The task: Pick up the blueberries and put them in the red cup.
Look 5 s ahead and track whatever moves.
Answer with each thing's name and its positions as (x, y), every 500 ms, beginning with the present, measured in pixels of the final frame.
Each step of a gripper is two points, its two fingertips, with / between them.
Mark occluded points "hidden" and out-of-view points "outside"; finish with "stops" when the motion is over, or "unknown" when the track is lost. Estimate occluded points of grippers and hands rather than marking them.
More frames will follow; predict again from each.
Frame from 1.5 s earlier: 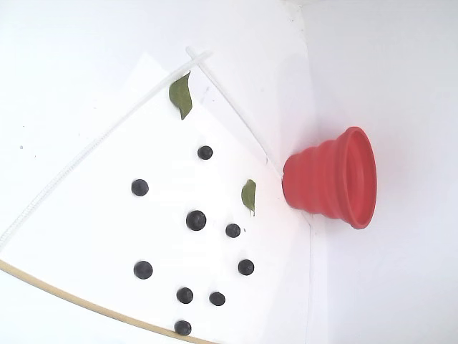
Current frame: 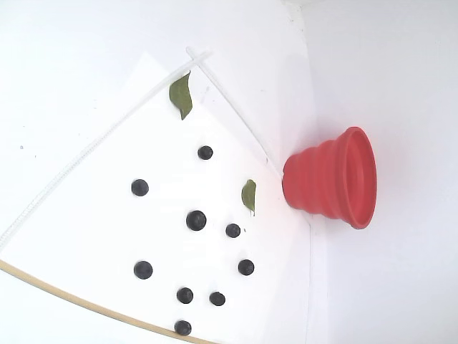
pink-tipped gripper: outside outside outside outside outside outside outside outside outside (237, 342)/(244, 343) (209, 340)/(218, 343)

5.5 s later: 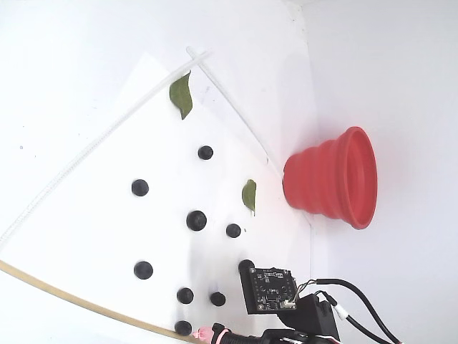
pink-tipped gripper: (193, 334)/(203, 338) (192, 333)/(203, 338) (185, 330)/(196, 335) (178, 327)/(189, 332) (173, 325)/(183, 330) (167, 325)/(177, 330) (161, 321)/(172, 327) (162, 323)/(171, 328) (163, 327)/(171, 331) (168, 328)/(176, 332) (192, 324)/(199, 327)

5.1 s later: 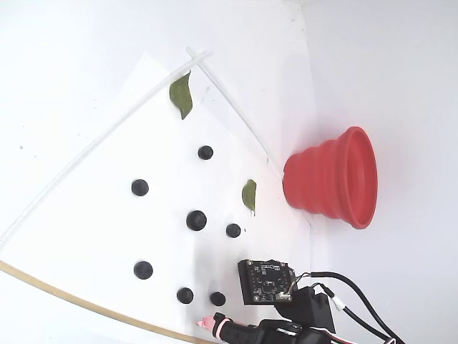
pink-tipped gripper: (197, 323)/(204, 326) (238, 297)/(244, 301) (276, 272)/(283, 276) (323, 245)/(329, 251) (343, 228)/(349, 234) (356, 215)/(361, 223) (367, 199)/(372, 208) (373, 188)/(378, 200) (368, 188)/(376, 204) (356, 203)/(367, 222) (344, 216)/(357, 239)

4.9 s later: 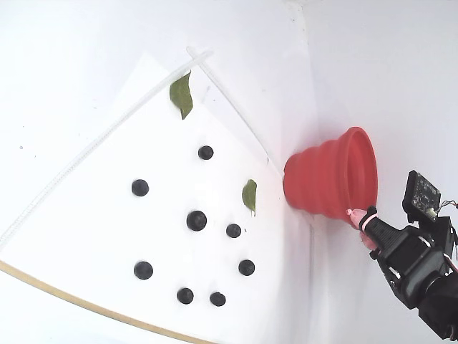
pink-tipped gripper: (348, 211)/(361, 235) (325, 234)/(339, 255) (301, 257)/(317, 276) (278, 274)/(295, 292) (264, 285)/(282, 301) (246, 288)/(264, 303) (228, 290)/(247, 305) (218, 289)/(237, 305) (208, 289)/(228, 305) (200, 289)/(220, 305) (200, 290)/(215, 303)

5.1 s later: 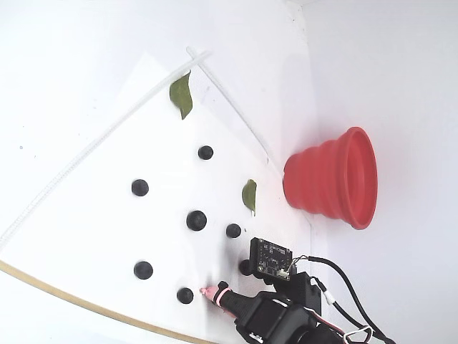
blueberry: (218, 299) (218, 298) (244, 286) (270, 275) (296, 263) (330, 244) (355, 227) (367, 213) (377, 201) (376, 199) hidden
pink-tipped gripper: (200, 290)/(215, 302) (200, 290)/(212, 300) (227, 278)/(238, 288) (254, 265)/(264, 276) (281, 253)/(291, 264) (317, 232)/(325, 245) (344, 215)/(351, 228) (357, 201)/(364, 215) (367, 189)/(373, 204) (365, 187)/(373, 204) (362, 190)/(372, 211)

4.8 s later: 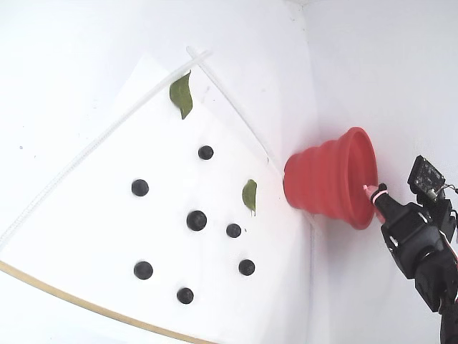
pink-tipped gripper: (364, 186)/(374, 206) (359, 196)/(369, 218) (357, 210)/(369, 234) (341, 223)/(354, 246) (316, 240)/(331, 262) (296, 254)/(312, 274) (297, 252)/(313, 274) (273, 254)/(290, 274) (256, 258)/(274, 278) (240, 262)/(258, 282) (233, 262)/(251, 282)

